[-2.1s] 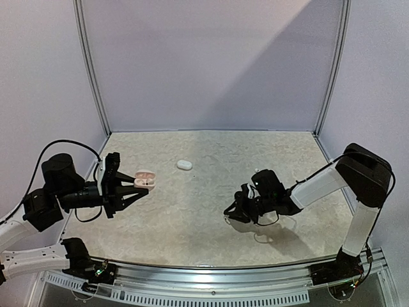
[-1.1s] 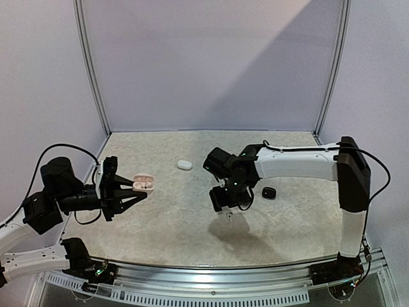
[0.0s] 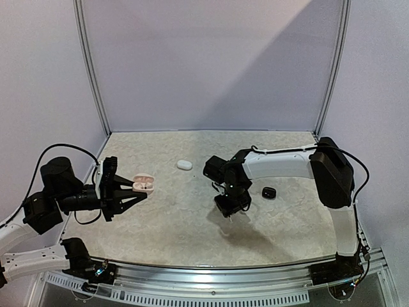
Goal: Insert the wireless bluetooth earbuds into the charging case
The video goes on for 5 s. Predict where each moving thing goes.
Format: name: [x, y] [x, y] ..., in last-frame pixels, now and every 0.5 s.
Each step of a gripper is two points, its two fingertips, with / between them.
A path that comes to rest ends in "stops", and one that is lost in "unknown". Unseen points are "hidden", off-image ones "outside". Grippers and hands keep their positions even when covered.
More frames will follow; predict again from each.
pink charging case: [143, 184] [144, 184] [144, 185] [144, 185] [144, 185] [144, 185] [144, 186] [142, 178] [137, 175] [131, 174] [130, 173]
pink earbud: [230, 217] [232, 216] [232, 217] [231, 218] [231, 218] [231, 216] hidden hidden hidden [120, 169] [120, 168]
robot's left gripper: [146, 188]/[146, 194] [146, 189]/[147, 195] [146, 189]/[147, 195] [146, 189]/[147, 196] [146, 189]/[147, 196] [146, 190]/[147, 196] [146, 191]/[147, 197] [145, 181]/[146, 187] [141, 175]/[141, 183] [138, 171]/[138, 179] [138, 173]/[138, 181]
robot's right gripper: [225, 216]/[234, 211] [228, 215]/[233, 212] [227, 216]/[234, 212] [226, 218]/[236, 212] [230, 216]/[235, 214] [229, 215]/[232, 213] [218, 190]/[221, 189] [165, 143]/[168, 141] [117, 159]/[118, 154] [120, 174]/[121, 169] [121, 171]/[122, 166]

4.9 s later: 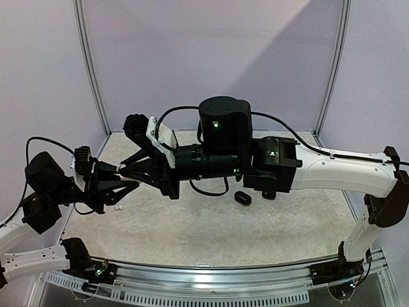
pink charging case: [130, 173] [130, 172] [130, 170] [131, 169] [133, 170] [137, 171] [139, 173] [140, 176] [146, 181] [148, 184] [150, 186]
pink earbud: [120, 168] [120, 166] [120, 164] [122, 165] [124, 166] [128, 168] [132, 170] [131, 172] [139, 178] hidden hidden
robot's left gripper: [138, 173]/[138, 181] [138, 172]/[137, 181] [137, 170]/[137, 178] [139, 170]/[140, 177] [140, 170]/[140, 178] [142, 174]/[143, 181] [144, 177]/[144, 183] [145, 180]/[145, 186] [149, 185]/[149, 192] [152, 187]/[152, 194] [152, 188]/[152, 195]
robot's right gripper: [121, 171]/[122, 166] [121, 170]/[122, 165] [120, 166]/[121, 162] [124, 169]/[126, 161] [126, 168]/[129, 161] [130, 175]/[135, 163] [132, 182]/[138, 166] [132, 179]/[138, 161] [133, 166]/[137, 157] [133, 181]/[138, 174] [129, 177]/[135, 166]

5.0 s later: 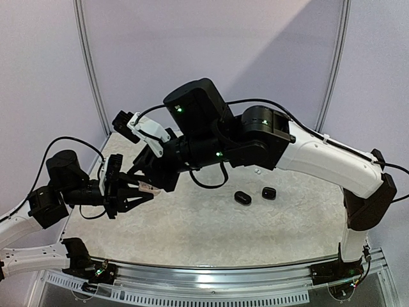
pink charging case: [150, 185] [150, 186] [146, 182] hidden [145, 175] [147, 182] [146, 183] [146, 186] [146, 189] stops
robot's left gripper: [152, 188]/[152, 195] [152, 188]/[152, 195] [149, 183]/[149, 190] [148, 179]/[149, 186] [149, 180]/[149, 186] [150, 186]/[150, 193] [149, 186]/[150, 193] [149, 186]/[150, 193] [149, 189]/[149, 196] stops
robot's right gripper: [129, 176]/[134, 166] [133, 180]/[135, 176] [135, 178]/[137, 174] [135, 173]/[137, 169] [132, 178]/[141, 163] [147, 133]/[153, 127] [143, 172]/[144, 170] [145, 181]/[145, 180] [171, 196]/[180, 170] [149, 208]/[152, 183] [148, 198]/[149, 190]

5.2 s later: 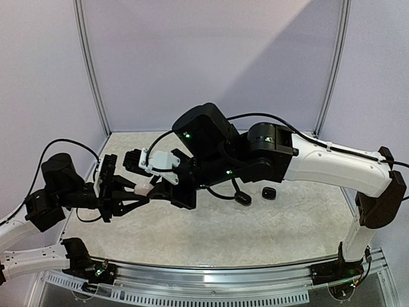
pink charging case: [145, 190] [148, 191] [191, 190] [231, 217] [225, 222] [226, 222] hidden hidden hidden [226, 222] [226, 222]
robot's left gripper: [149, 191]/[149, 198] [150, 186]/[150, 200] [145, 175]/[151, 203] [140, 175]/[151, 198] [139, 175]/[150, 197] [140, 175]/[150, 198] [141, 177]/[151, 200] [142, 178]/[152, 200] [152, 169]/[161, 195] [182, 146]/[181, 165] [190, 154]/[186, 171]
robot's right gripper: [148, 198]/[149, 190] [154, 195]/[156, 188] [195, 190]/[198, 185] [232, 223]/[235, 222] [227, 222]/[235, 220] [211, 217]/[229, 204] [216, 232]/[230, 217] [220, 229]/[228, 220] [211, 225]/[227, 206] [238, 150]/[260, 140] [255, 154]/[274, 151]

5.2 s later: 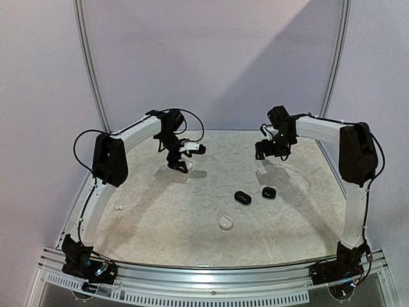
white charging case: [185, 165] [184, 168] [178, 176] [166, 200] [155, 228] [150, 239] stops
white earbud: [258, 171] [259, 172] [259, 173] [258, 174] hidden hidden hidden [202, 203] [202, 203] hidden hidden
robot's left gripper: [189, 156]/[186, 172] [185, 166]/[182, 175] [180, 174]/[177, 181] [167, 200]/[163, 207] [155, 232]/[149, 240] [155, 234]/[147, 248] [158, 216]/[146, 239] [129, 193]/[131, 205] [123, 204]/[125, 216] [124, 204]/[126, 214] [116, 205]/[117, 215]
robot's right gripper: [256, 158]/[274, 155] [256, 171]/[266, 169] [256, 172]/[262, 171] [247, 175]/[251, 174] [211, 195]/[215, 192] [193, 211]/[203, 204] [202, 209]/[213, 202] [196, 196]/[209, 193] [192, 202]/[204, 197] [195, 202]/[203, 197] [195, 202]/[203, 198]

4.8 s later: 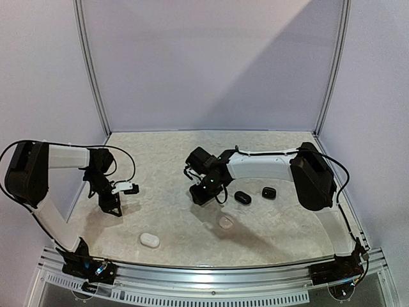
white earbud: hidden [119, 208] [120, 209] [137, 215] [153, 219] [164, 221] hidden hidden hidden hidden hidden
robot's left gripper: [119, 205]/[120, 215] [116, 206]/[116, 214] [117, 207]/[118, 212] [130, 213]/[130, 216] [154, 217]/[153, 222] [163, 208]/[161, 221] [117, 186]/[124, 204] [100, 190]/[115, 210] [98, 188]/[113, 209] [99, 189]/[113, 210] [104, 193]/[117, 213]
robot's right gripper: [195, 203]/[203, 198] [196, 202]/[203, 198] [200, 202]/[206, 199] [213, 203]/[219, 201] [219, 203]/[229, 201] [210, 192]/[223, 188] [149, 221]/[159, 203] [148, 247]/[155, 228] [151, 246]/[155, 235] [157, 244]/[159, 234] [149, 200]/[151, 188]

